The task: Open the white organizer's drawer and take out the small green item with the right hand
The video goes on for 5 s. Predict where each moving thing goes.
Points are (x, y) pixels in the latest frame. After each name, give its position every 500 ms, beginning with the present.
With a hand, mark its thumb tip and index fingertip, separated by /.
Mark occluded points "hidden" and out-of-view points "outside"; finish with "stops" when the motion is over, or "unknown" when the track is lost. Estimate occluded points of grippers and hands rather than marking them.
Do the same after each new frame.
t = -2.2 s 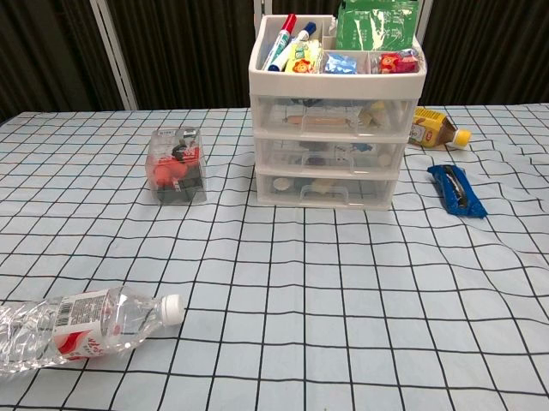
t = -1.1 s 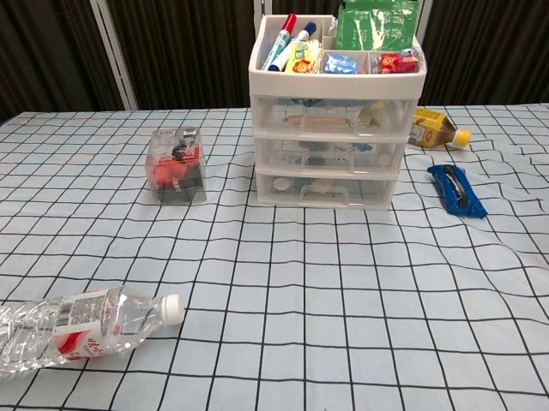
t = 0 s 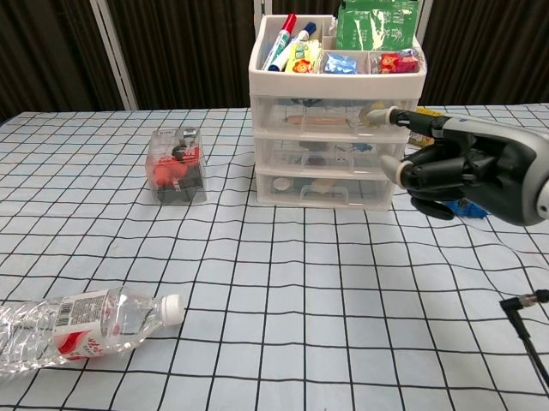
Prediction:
clear plastic drawer: (332, 113) (332, 113) (332, 113) (332, 113) (332, 113) (332, 113) (328, 114) (323, 115) (316, 119) (315, 125) (316, 125)
white desktop organizer: (333, 111) (333, 111) (333, 111) (333, 111) (333, 111) (333, 111) (329, 111) (323, 111) stops
right robot hand: (383, 159)/(368, 117) (349, 161)/(347, 128) (331, 167)/(330, 136) (322, 164)/(321, 134) (311, 160)/(311, 129) (309, 154)/(312, 125) (302, 153)/(303, 126) (293, 153)/(292, 129) (286, 158)/(283, 134) (286, 173)/(278, 147) (285, 179)/(272, 142)

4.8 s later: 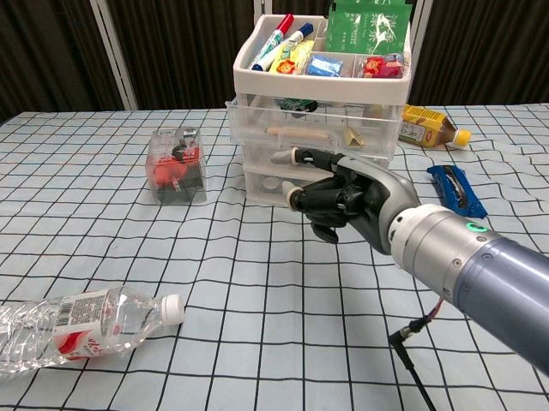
small green toy tank: (297, 105) (297, 105) (297, 105) (297, 105) (297, 105) (296, 110) (293, 121) stops
clear plastic drawer: (316, 125) (316, 125) (316, 125) (316, 125) (316, 125) (317, 130) (320, 143) stops
right robot hand: (286, 183)/(272, 158) (285, 172)/(273, 117) (313, 155)/(295, 82) (336, 137)/(313, 91) (327, 143)/(309, 110) (326, 135)/(311, 117) (323, 125)/(317, 133) (317, 126)/(300, 116) (329, 144)/(307, 123) (324, 142)/(303, 124) (331, 153)/(310, 140)

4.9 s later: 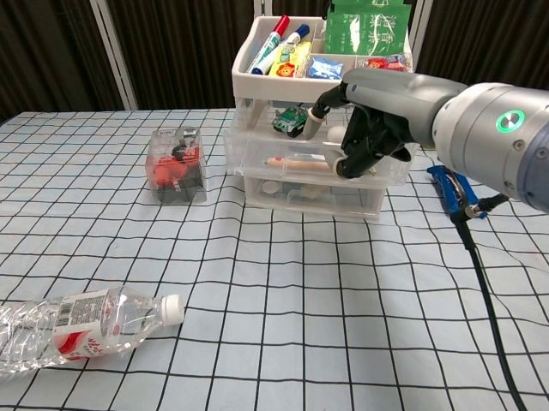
small green toy tank: (292, 122) (293, 124) (292, 131) (290, 135) stops
clear plastic drawer: (319, 145) (321, 147) (320, 157) (317, 162) stops
right robot hand: (329, 153)/(307, 138) (338, 156)/(319, 149) (340, 172)/(321, 164) (338, 178)/(317, 170) (336, 179)/(315, 170) (328, 170)/(302, 148) (316, 156)/(285, 114) (320, 125)/(291, 101) (324, 113)/(298, 104) (323, 125)/(299, 124) (314, 130)/(289, 127)

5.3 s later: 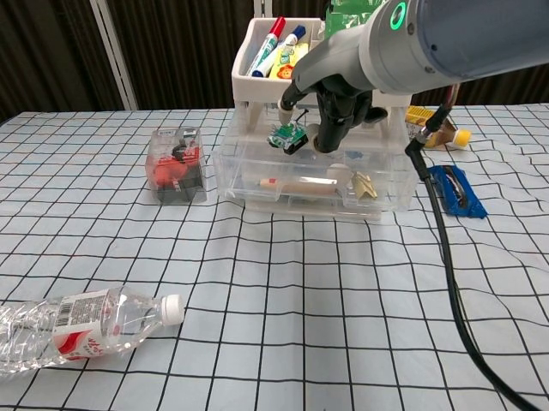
small green toy tank: (289, 137) (289, 137) (288, 138) (295, 155) (306, 166) stops
right robot hand: (310, 129)/(285, 123) (308, 131)/(282, 121) (306, 134)/(281, 126) (306, 125)/(293, 143) (302, 113)/(292, 136) (329, 134)/(310, 121) (332, 149)/(312, 125) (326, 159)/(309, 133) (311, 170)/(293, 142) (299, 164)/(287, 137) (301, 170)/(288, 144)

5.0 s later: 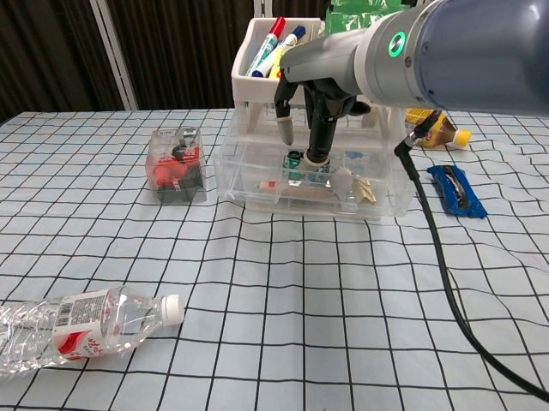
small green toy tank: (306, 169) (306, 167) (306, 167) (297, 165) (297, 161) (312, 139) (329, 113) (396, 67) (516, 38) (547, 107) hidden
right robot hand: (301, 170)/(288, 144) (307, 162)/(295, 138) (309, 167)/(296, 145) (299, 158)/(292, 150) (299, 149)/(294, 146) (316, 123)/(309, 121) (335, 92)/(329, 92) (406, 45)/(397, 45) (536, 13)/(522, 15) outside outside

